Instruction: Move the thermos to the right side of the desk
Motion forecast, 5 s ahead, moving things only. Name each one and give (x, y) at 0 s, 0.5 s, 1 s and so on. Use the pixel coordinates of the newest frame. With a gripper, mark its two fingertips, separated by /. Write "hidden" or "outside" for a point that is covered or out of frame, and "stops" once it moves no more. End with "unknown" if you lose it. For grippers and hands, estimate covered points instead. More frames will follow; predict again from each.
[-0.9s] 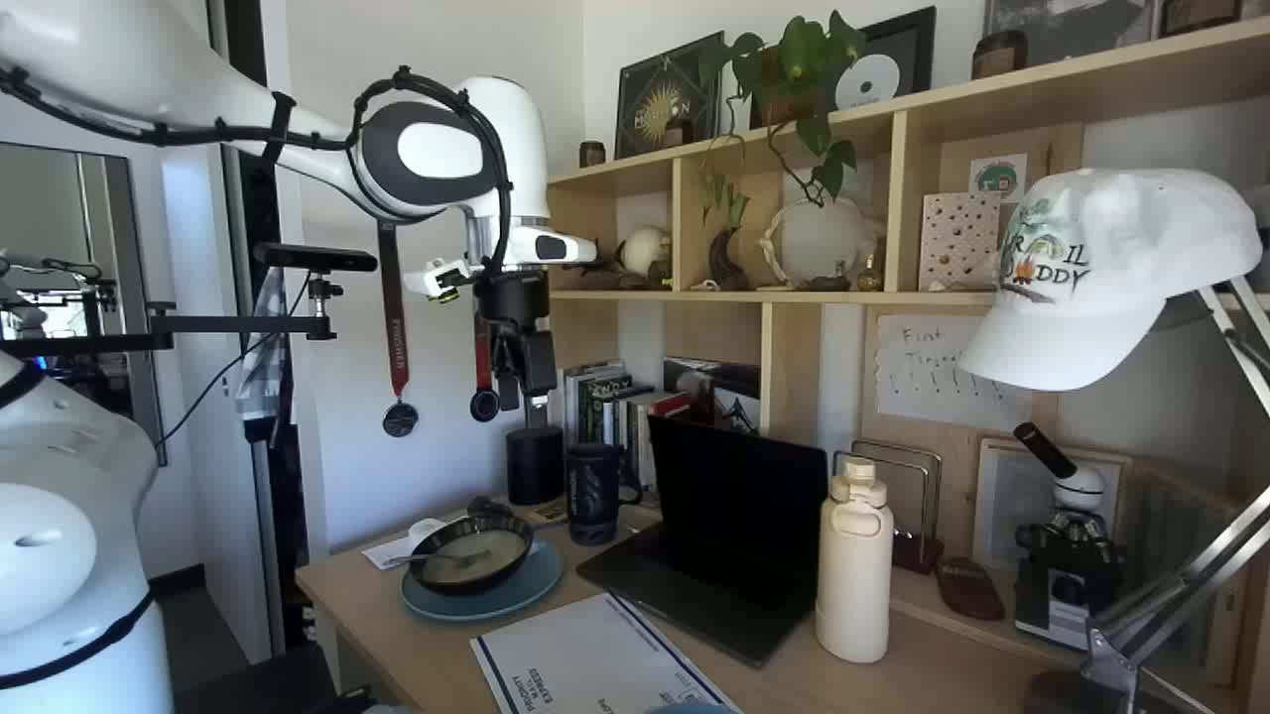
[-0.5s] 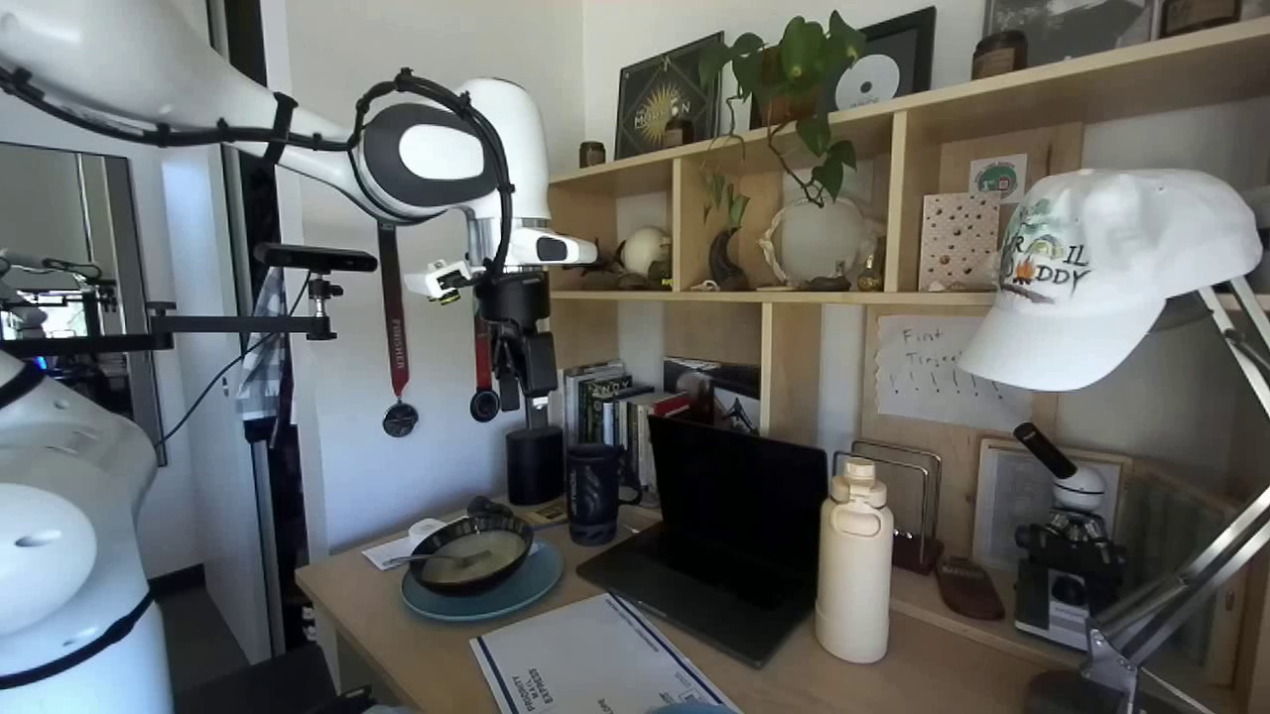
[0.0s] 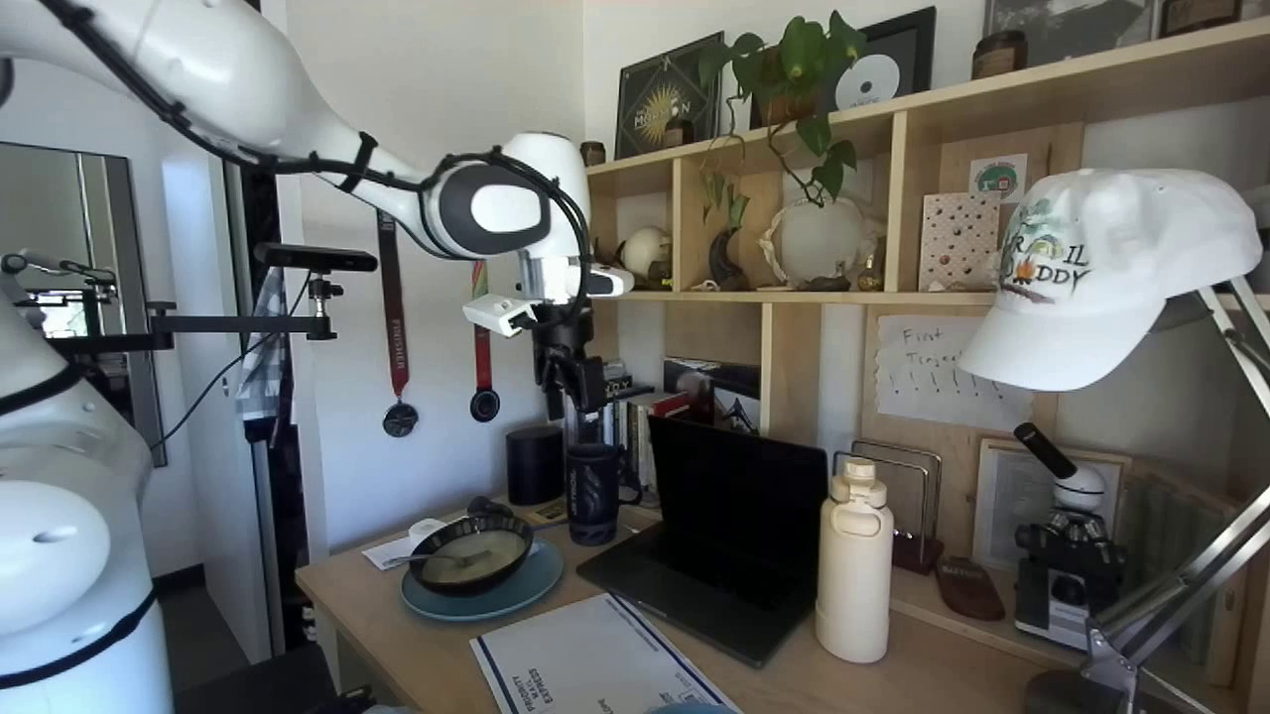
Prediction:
black thermos mug: (595, 494) (595, 494) (595, 494) (595, 494) (593, 494) (587, 492) (592, 459) (616, 449) (656, 485) (696, 535) (738, 567)
gripper: (589, 438)/(558, 419) (626, 430)/(591, 416) (624, 441)/(590, 429) (623, 471)/(590, 458) (612, 481)/(597, 474) (601, 476)/(599, 475) (611, 441)/(609, 440) (629, 418)/(627, 417) (663, 462)/(662, 460) (688, 508)/(688, 506) (712, 545)/(714, 542)

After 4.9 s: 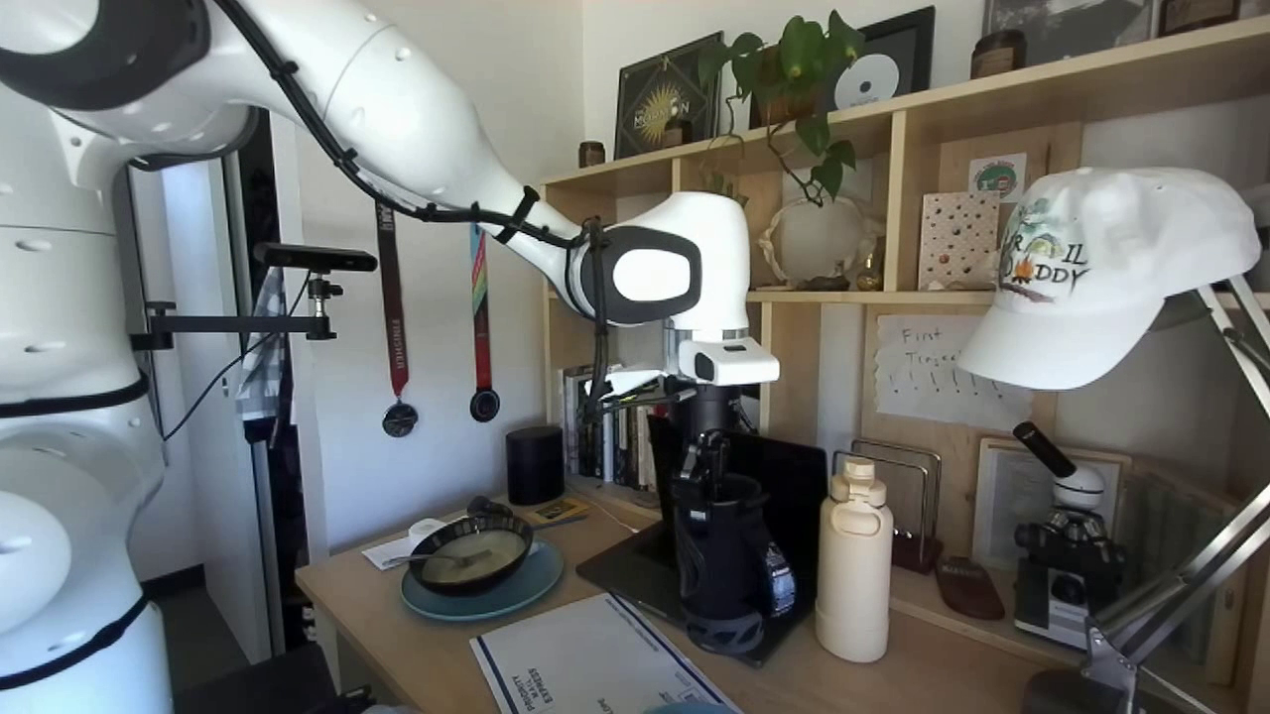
black thermos mug: (726, 565) (770, 572) (804, 579) (817, 594) (818, 614) (813, 636) stops
gripper: (705, 538)/(707, 535) (742, 548)/(744, 545) (772, 555)/(774, 552) (796, 569)/(798, 567) (786, 598)/(789, 596) (787, 618)/(790, 615) (775, 612)/(797, 597) (750, 543)/(784, 525) (705, 426)/(717, 416) (661, 363)/(660, 363) (655, 352)/(654, 354)

